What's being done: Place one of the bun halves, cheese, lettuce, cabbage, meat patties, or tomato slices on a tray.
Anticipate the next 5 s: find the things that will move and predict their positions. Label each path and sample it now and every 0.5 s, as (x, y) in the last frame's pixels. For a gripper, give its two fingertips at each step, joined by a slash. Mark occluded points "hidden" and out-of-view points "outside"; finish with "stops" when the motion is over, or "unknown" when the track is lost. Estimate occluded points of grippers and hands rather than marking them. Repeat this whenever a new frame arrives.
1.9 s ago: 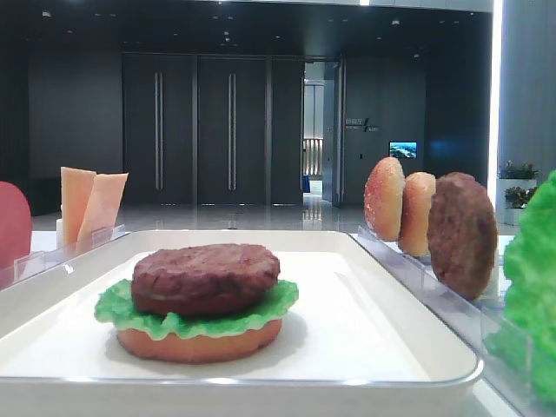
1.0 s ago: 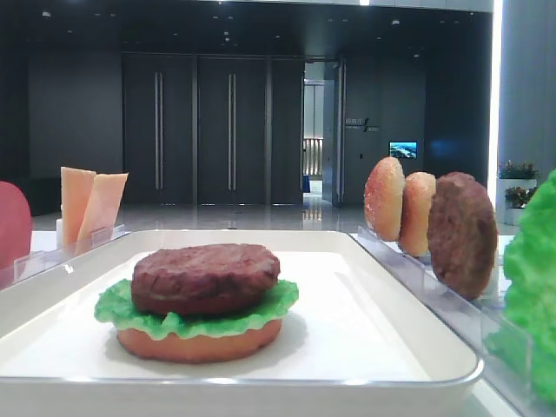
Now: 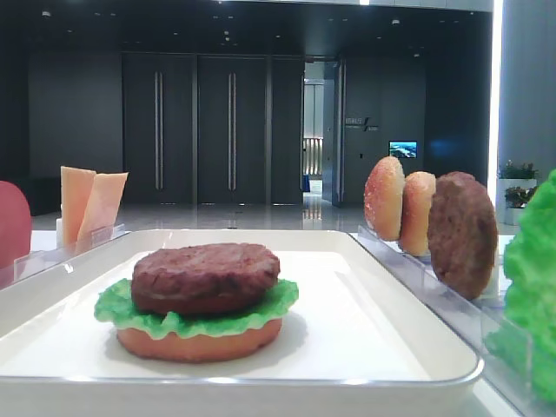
robot's left gripper: outside outside outside outside outside outside/(25, 109) (67, 122)/(109, 125) (100, 162)/(141, 164) (105, 178)/(145, 181) (106, 194)/(146, 196) (104, 199)/(134, 202)

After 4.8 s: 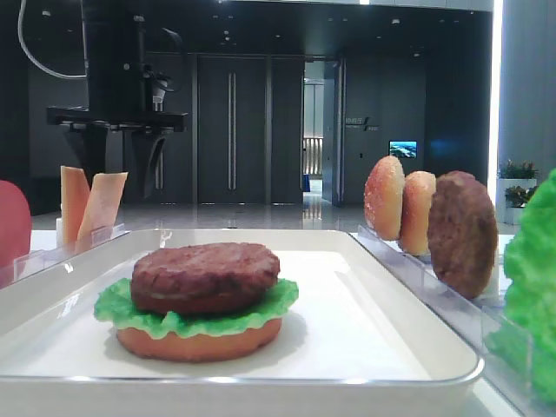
orange cheese slice: (101, 213) (99, 212) (102, 206) (123, 186) (112, 145) (105, 102) (146, 75) (186, 47) (188, 86) (189, 138) (226, 169)
robot's left gripper: (104, 198)/(144, 201) (104, 199)/(113, 201) (105, 192)/(108, 192) (126, 176)/(129, 176) (117, 122)/(121, 122) (94, 94)/(97, 94) (125, 51)/(129, 49) (173, 15)/(177, 12) (172, 60)/(176, 56) (182, 113)/(186, 108) (224, 146)/(228, 141)

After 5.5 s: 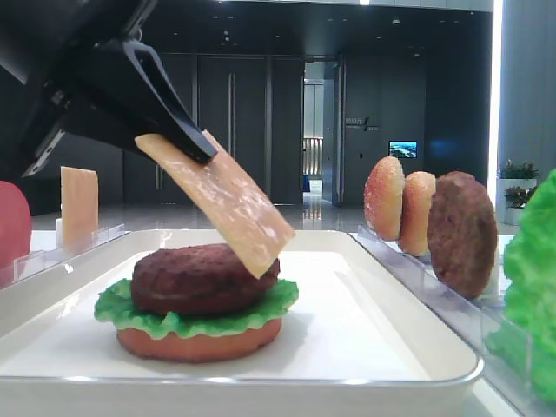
orange cheese slice: (218, 199) (211, 217) (205, 222) (203, 223) (202, 228) (200, 245) (198, 257) stops
robot's left gripper: (217, 176)/(221, 171) (207, 197)/(211, 193) (199, 206)/(203, 202) (193, 212)/(203, 202) (185, 220)/(209, 196) (153, 245)/(200, 204) (85, 204)/(132, 170) outside/(31, 134) outside outside outside

